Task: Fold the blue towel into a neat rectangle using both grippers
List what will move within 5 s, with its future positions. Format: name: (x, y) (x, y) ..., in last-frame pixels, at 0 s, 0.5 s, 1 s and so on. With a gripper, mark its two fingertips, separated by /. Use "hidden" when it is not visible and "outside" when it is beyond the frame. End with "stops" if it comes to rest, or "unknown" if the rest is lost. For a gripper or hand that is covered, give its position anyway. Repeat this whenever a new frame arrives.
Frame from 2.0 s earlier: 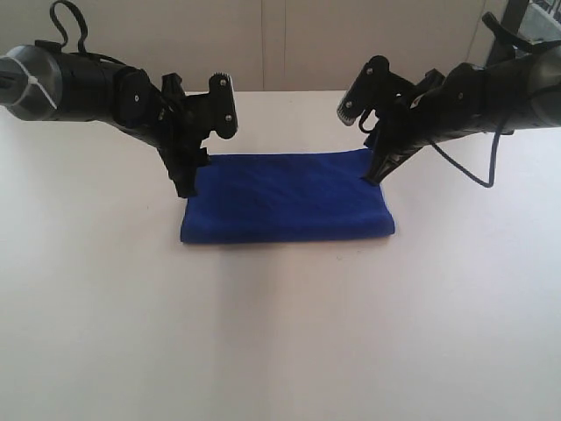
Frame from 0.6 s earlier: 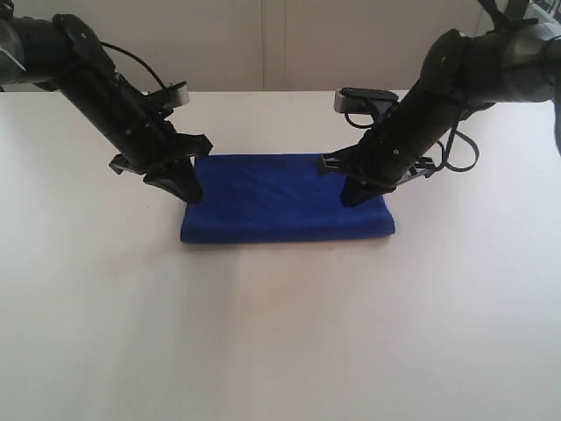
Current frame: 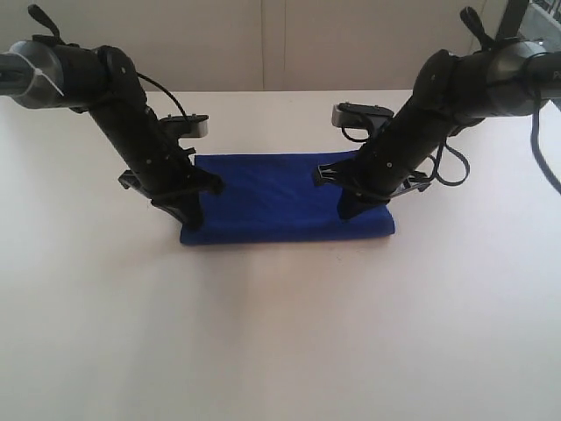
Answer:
robot's left gripper: (198, 225)/(201, 225) (198, 232)/(200, 232) (197, 232)/(200, 233) (197, 232)/(200, 233) (189, 233)/(192, 233) (187, 213)/(189, 214) (181, 188)/(183, 188) (112, 142)/(115, 142) (44, 105)/(48, 105) outside outside
robot's right gripper: (341, 215)/(341, 215) (360, 226)/(360, 226) (387, 228)/(388, 228) (399, 230)/(400, 230) (390, 238)/(390, 238) (388, 228)/(388, 228) (391, 208)/(391, 208) (415, 159)/(415, 159) (476, 133)/(476, 133) outside outside

